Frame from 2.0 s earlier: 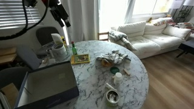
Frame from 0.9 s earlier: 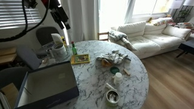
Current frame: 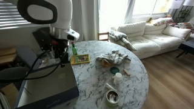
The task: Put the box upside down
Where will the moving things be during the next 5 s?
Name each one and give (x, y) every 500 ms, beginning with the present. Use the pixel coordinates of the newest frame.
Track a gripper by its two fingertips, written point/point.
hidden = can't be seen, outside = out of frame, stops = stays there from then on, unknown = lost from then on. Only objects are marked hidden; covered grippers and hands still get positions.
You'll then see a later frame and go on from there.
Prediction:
dark blue cardboard box: (48, 86) (48, 86) (48, 86) (48, 86) (48, 86) (48, 86) (48, 86) (48, 86) (46, 87) (53, 86) (61, 84)
gripper: (63, 67)/(57, 59) (63, 67)/(57, 59) (62, 82)/(57, 72) (63, 85)/(59, 75) (63, 87)/(57, 77) (62, 97)/(56, 85) (60, 101)/(54, 89) (57, 100)/(54, 94) (60, 96)/(60, 96) (68, 89)/(68, 89) (77, 77)/(77, 77)

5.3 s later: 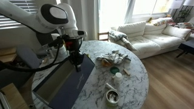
dark blue cardboard box: (64, 82) (64, 80) (63, 77) (63, 75) (61, 75) (60, 78) stops
gripper: (79, 72)/(79, 72) (79, 70)/(79, 70) (78, 65)/(78, 65) (74, 59)/(74, 59) (68, 58)/(68, 58) (66, 58)/(66, 59) (65, 56)/(65, 57) (64, 54)/(64, 55) (64, 58)/(64, 58) (63, 54)/(65, 58) (63, 46)/(66, 55)

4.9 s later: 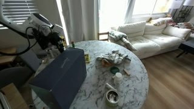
dark blue cardboard box: (60, 79) (60, 79) (60, 79) (60, 79) (60, 79) (60, 79) (60, 79) (60, 79) (60, 79) (58, 78) (55, 78)
gripper: (63, 47)/(66, 55) (65, 45)/(63, 54) (67, 48)/(59, 54) (64, 52)/(53, 55) (66, 53)/(54, 54) (70, 51)/(59, 49) (75, 56)/(64, 49) (80, 56)/(69, 49) (81, 59)/(70, 52) (79, 60)/(69, 53) (70, 56)/(62, 50)

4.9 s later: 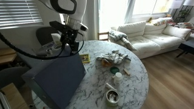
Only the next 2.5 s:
dark blue cardboard box: (55, 78) (49, 78) (40, 80) (32, 82) stops
gripper: (72, 56)/(64, 50) (58, 54)/(50, 49) (48, 56)/(40, 50) (47, 59)/(40, 53) (53, 53)/(46, 47) (53, 34)/(43, 28)

